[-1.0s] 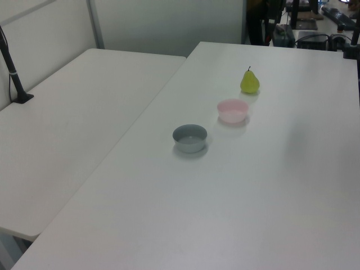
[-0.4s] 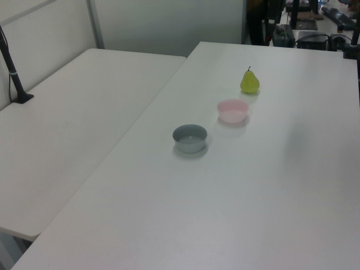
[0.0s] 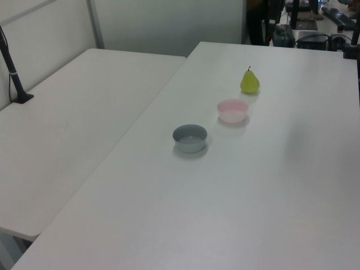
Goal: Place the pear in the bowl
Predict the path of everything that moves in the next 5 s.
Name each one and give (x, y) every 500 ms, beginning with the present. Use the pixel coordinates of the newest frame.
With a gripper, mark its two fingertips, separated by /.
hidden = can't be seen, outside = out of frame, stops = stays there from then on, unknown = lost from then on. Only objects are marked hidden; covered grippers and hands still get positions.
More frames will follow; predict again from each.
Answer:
green pear: (250, 83) (250, 83) (250, 83) (250, 83) (250, 83) (250, 83) (250, 83) (251, 82) (258, 63) (258, 46) (255, 46)
gripper: (276, 24)/(271, 32) (271, 32)/(274, 41) (254, 42)/(255, 53) (252, 56)/(251, 67) (255, 68)/(252, 78) (251, 72)/(248, 83) (248, 76)/(247, 82) (249, 75)/(247, 81) (256, 56)/(254, 61) (256, 39)/(254, 44) (256, 36)/(254, 40)

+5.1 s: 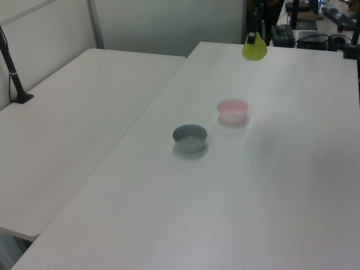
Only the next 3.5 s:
green pear: (254, 47) (244, 66) (234, 87) (232, 102) (232, 107) stops
gripper: (252, 39)/(250, 44) (242, 55)/(239, 60) (233, 79)/(230, 84) (231, 93)/(229, 98) (231, 99)/(228, 105) (235, 83)/(228, 94) (259, 47)/(251, 57) (280, 28)/(273, 37)

